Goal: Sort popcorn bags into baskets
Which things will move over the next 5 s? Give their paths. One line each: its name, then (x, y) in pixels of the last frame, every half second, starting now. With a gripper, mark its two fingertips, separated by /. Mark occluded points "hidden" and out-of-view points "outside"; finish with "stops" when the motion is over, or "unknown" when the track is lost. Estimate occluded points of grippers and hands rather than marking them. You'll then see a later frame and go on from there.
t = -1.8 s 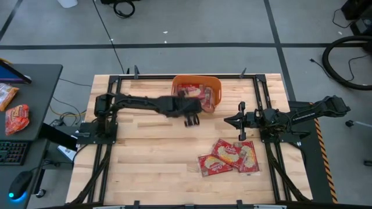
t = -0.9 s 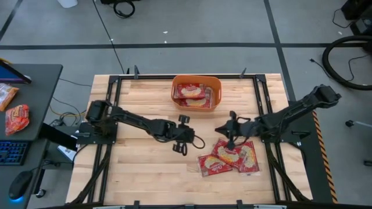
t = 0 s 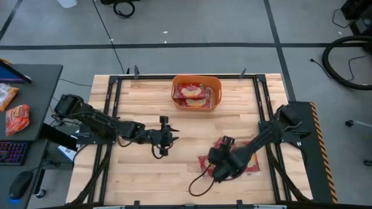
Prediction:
red popcorn bag: (228, 153) (228, 152) (227, 152) (227, 152) (226, 152) (225, 151) (225, 151) (225, 151) (219, 151) (212, 151) (210, 151)
robot's left gripper: (180, 132)/(180, 138) (176, 134)/(176, 140) (176, 135)/(176, 141) (172, 135)/(173, 141) (173, 135)/(173, 141) (172, 135)/(173, 141) (172, 135)/(173, 141) (172, 135)/(173, 141) (183, 137)/(183, 147) (197, 141)/(197, 151) (200, 143)/(200, 151)
robot's right gripper: (217, 157)/(219, 150) (219, 162)/(221, 154) (221, 166)/(223, 159) (239, 177)/(238, 170) (241, 176)/(241, 167) (236, 170)/(236, 162) (234, 161)/(235, 154) (233, 161)/(233, 161) (228, 155)/(228, 155) (213, 151)/(213, 151) (207, 149)/(207, 149)

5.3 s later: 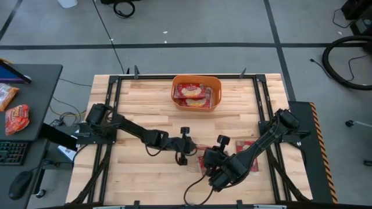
red popcorn bag: (210, 150) (198, 127) (196, 100) (194, 93) (194, 92) stops
red popcorn bag: (215, 164) (215, 164) (215, 164) (215, 164) (215, 164) (215, 164) (215, 164) (213, 158) (210, 151) (208, 144) (208, 143)
robot's left gripper: (198, 146)/(198, 147) (191, 127)/(191, 128) (188, 94)/(189, 95) (187, 87)/(188, 89) (192, 91)/(194, 98) (189, 92)/(190, 98) (197, 123)/(195, 130) (192, 141)/(190, 148) (190, 151)/(187, 158) (191, 141)/(190, 148) (194, 141)/(190, 149)
robot's right gripper: (207, 150)/(208, 149) (219, 147)/(222, 141) (223, 145)/(225, 141) (222, 144)/(224, 140) (220, 147)/(222, 143) (220, 147)/(221, 144) (214, 165)/(214, 161) (218, 175)/(218, 171) (213, 155)/(213, 152) (216, 149)/(216, 147) (221, 152)/(221, 149)

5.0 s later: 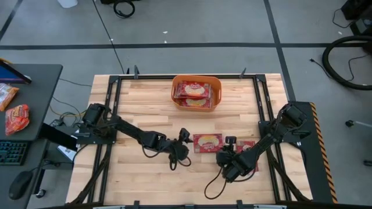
red popcorn bag: (208, 143) (208, 143) (209, 142) (210, 142) (208, 142) (206, 141) (204, 141) (202, 142) (202, 131) (197, 113) (195, 104)
robot's left gripper: (194, 142)/(190, 150) (196, 142)/(192, 148) (198, 143)/(193, 148) (197, 144)/(194, 147) (195, 144)/(195, 145) (195, 143)/(195, 143) (195, 146)/(195, 146) (192, 148)/(191, 151) (183, 151)/(183, 156) (177, 148)/(176, 153) (174, 146)/(173, 151)
robot's right gripper: (221, 152)/(221, 149) (222, 150)/(222, 147) (223, 150)/(223, 147) (220, 153)/(221, 150) (211, 156)/(211, 152) (206, 157)/(206, 149) (206, 150)/(207, 144) (208, 148)/(208, 148) (206, 136)/(206, 135) (198, 114)/(198, 114) (192, 94)/(192, 93)

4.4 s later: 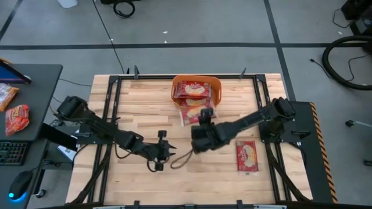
red popcorn bag: (197, 114) (195, 105) (194, 97) (192, 89) stops
red popcorn bag: (247, 157) (247, 157) (247, 157) (247, 157) (247, 157) (247, 157) (231, 151) (210, 143) (189, 136) stops
robot's left gripper: (177, 149)/(177, 154) (174, 146)/(174, 151) (173, 147)/(173, 152) (171, 146)/(171, 151) (169, 145)/(169, 150) (170, 143)/(170, 148) (170, 142)/(170, 147) (172, 145)/(172, 150) (179, 145)/(179, 152) (179, 143)/(176, 150) (180, 141)/(177, 145)
robot's right gripper: (199, 119)/(199, 118) (193, 97)/(193, 96) (193, 95)/(193, 91) (201, 116)/(202, 110) (219, 153)/(220, 146) (245, 162)/(246, 155) (249, 159)/(250, 153) (212, 150)/(213, 144) (213, 151)/(214, 145) (211, 153)/(211, 147) (205, 156)/(206, 149)

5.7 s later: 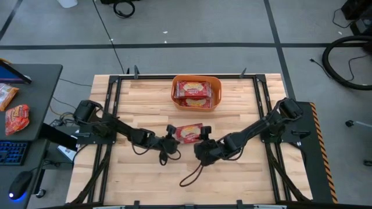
red popcorn bag: (190, 134) (191, 134) (192, 131) (193, 119) (193, 107) (193, 98) (193, 90) stops
robot's left gripper: (180, 143)/(180, 143) (184, 141)/(184, 142) (186, 141)/(186, 141) (185, 140)/(185, 143) (177, 144)/(176, 148) (167, 137)/(167, 140) (156, 130)/(156, 134) (150, 126)/(149, 129) (145, 123)/(145, 126) stops
robot's right gripper: (195, 148)/(195, 139) (193, 145)/(193, 136) (194, 141)/(195, 133) (197, 136)/(197, 135) (196, 114)/(196, 113) (197, 94)/(197, 93) (194, 91)/(194, 88) (199, 96)/(202, 89) (211, 105)/(214, 99) (222, 107)/(225, 102) (229, 105)/(231, 100)

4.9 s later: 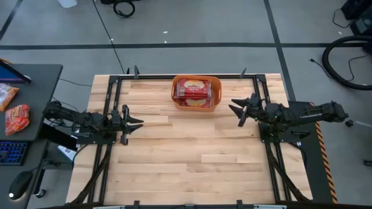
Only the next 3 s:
robot's right gripper: (228, 105)/(231, 100) (231, 105)/(233, 101) (234, 102)/(236, 98) stops

